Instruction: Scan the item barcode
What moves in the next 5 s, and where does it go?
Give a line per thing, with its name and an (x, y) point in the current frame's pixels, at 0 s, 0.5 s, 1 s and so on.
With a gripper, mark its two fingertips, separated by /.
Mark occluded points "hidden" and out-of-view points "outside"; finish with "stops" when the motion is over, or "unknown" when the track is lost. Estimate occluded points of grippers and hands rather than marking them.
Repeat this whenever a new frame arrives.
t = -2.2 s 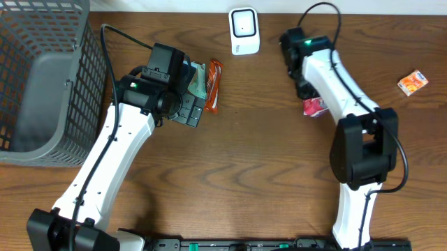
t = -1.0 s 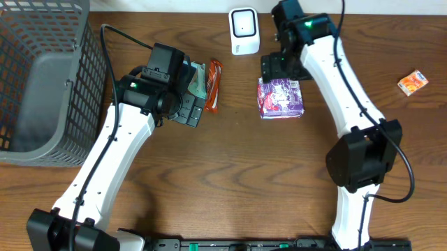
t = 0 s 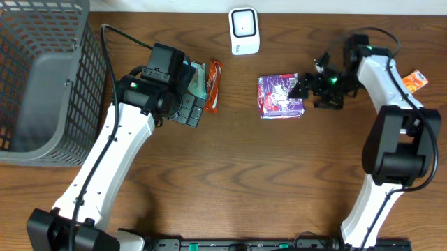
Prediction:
purple and pink packet: (280, 97) (279, 97) (290, 88) (304, 78) (294, 83) (283, 87) (273, 87) (264, 67) (256, 43) (251, 20) (269, 24)
robot's right gripper: (291, 96)/(313, 105) (291, 110)/(294, 112) (301, 98)/(301, 98) (313, 87)/(314, 86) (255, 98)/(280, 93) (277, 79)/(305, 79) (285, 89)/(305, 94) (279, 99)/(279, 99) (260, 54)/(260, 54) (254, 35)/(254, 35) (257, 33)/(257, 33)

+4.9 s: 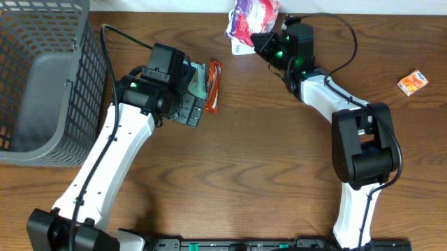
purple and pink packet: (253, 20) (335, 43) (418, 67) (432, 95) (416, 94) (413, 91) stops
small orange packet: (413, 82) (413, 82) (413, 82) (411, 80) (405, 72) (402, 67) (402, 67) hidden (402, 67) stops
robot's right gripper: (254, 36)/(254, 36) (329, 34)/(329, 34) (424, 84)/(424, 84) (436, 111)/(436, 111) (412, 103)/(414, 109) (413, 71)/(422, 101) (416, 52)/(429, 85) (359, 56)/(379, 84) (305, 68)/(332, 87) (269, 87)/(298, 99) (259, 94)/(288, 104)

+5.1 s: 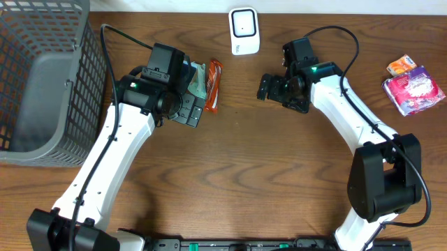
robot's left gripper: (164, 96)/(197, 110) (164, 96)/(196, 110) (164, 96)/(196, 110) (164, 96)/(197, 110) (164, 96)/(196, 110) (164, 96)/(196, 110) (164, 96)/(196, 110) (164, 96)/(197, 110) (172, 99)/(206, 108) (180, 98)/(212, 105) (168, 85)/(203, 90)
robot's right gripper: (259, 94)/(288, 104) (259, 94)/(288, 104) (259, 94)/(288, 104) (259, 94)/(288, 104) (257, 89)/(286, 99) (259, 88)/(288, 99) (294, 85)/(323, 100) stops

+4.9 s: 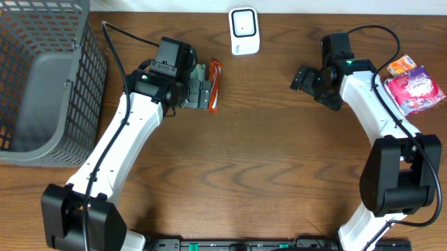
red-orange snack bar: (213, 86) (213, 86) (213, 86) (213, 86) (214, 86) (230, 92) (255, 105) (261, 107) stops
robot's left gripper: (171, 89)/(205, 94) (176, 73)/(209, 77) (194, 86)/(222, 93) (214, 78)/(238, 87) (207, 86)/(231, 95) (227, 98)/(230, 98) (251, 105)/(263, 107) (232, 83)/(255, 85) (151, 89)/(184, 86) (116, 101)/(151, 95) (116, 101)/(151, 95)
robot's right gripper: (295, 85)/(323, 100) (295, 85)/(323, 100) (295, 85)/(323, 100) (295, 85)/(323, 100) (295, 85)/(323, 100) (295, 85)/(323, 100) (295, 85)/(323, 100) (295, 85)/(323, 100) (295, 85)/(323, 100) (295, 85)/(323, 100) (287, 83)/(313, 99)

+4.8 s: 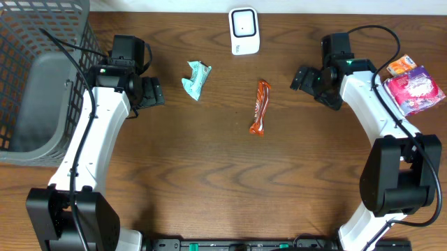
red-orange snack bar: (261, 107) (261, 107) (261, 107) (261, 107) (261, 107) (262, 108) (264, 108) (267, 110) (267, 110) (265, 108) (250, 98)
robot's right gripper: (295, 84)/(323, 99) (266, 85)/(291, 94) (240, 83)/(272, 82) (231, 81)/(263, 80) (232, 80)/(258, 78) (242, 107)/(262, 103) (247, 108)/(269, 103) (248, 98)/(273, 95) (251, 107)/(272, 108) (263, 116)/(275, 117) (257, 106)/(257, 106)

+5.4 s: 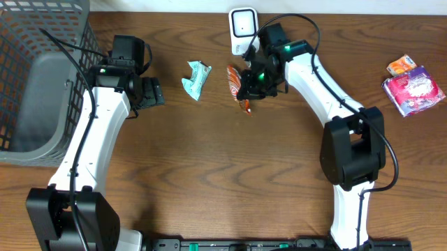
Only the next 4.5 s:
red-orange snack bar: (238, 89) (232, 99) (242, 110) (245, 115) stops
robot's right gripper: (237, 97)/(237, 97) (227, 110)/(227, 110) (256, 110)/(265, 120) (265, 90)/(282, 95) (226, 114)/(244, 109) (233, 114)/(257, 106) (236, 115)/(257, 107) (236, 115)/(257, 108) (239, 117)/(259, 110) (239, 120)/(258, 113)

